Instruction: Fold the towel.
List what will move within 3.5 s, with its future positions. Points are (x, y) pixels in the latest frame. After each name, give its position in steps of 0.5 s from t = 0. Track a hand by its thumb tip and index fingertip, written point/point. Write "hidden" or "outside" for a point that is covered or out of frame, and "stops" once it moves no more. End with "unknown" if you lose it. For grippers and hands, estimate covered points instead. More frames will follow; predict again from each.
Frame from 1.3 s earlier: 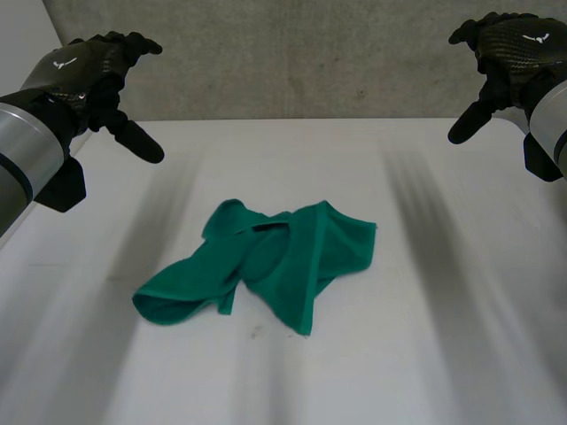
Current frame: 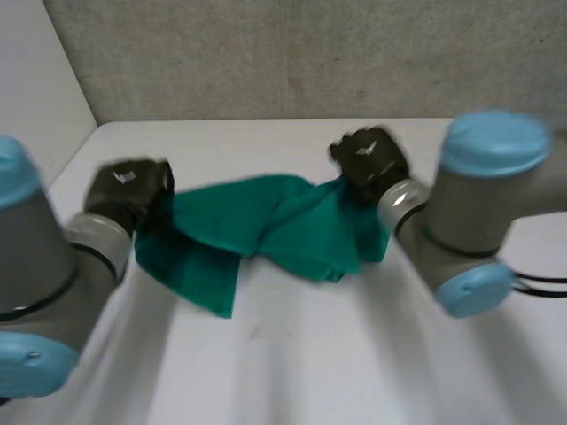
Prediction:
green towel: (260, 235) (275, 240) (283, 269) (282, 273) (321, 241) (308, 207) (310, 127) (307, 178)
left hand: (165, 227)/(169, 198) (177, 221)/(181, 186) (197, 258)/(203, 201) (185, 306)/(179, 233) (173, 312)/(162, 279) (140, 183)/(142, 159) (114, 110)/(115, 88) (118, 216)/(124, 194)
right hand: (357, 200)/(344, 179) (402, 174)/(392, 155) (391, 222)/(374, 177) (384, 238)/(372, 219) (447, 133)/(441, 108) (476, 121)/(466, 102) (494, 95)/(483, 73) (484, 200)/(472, 182)

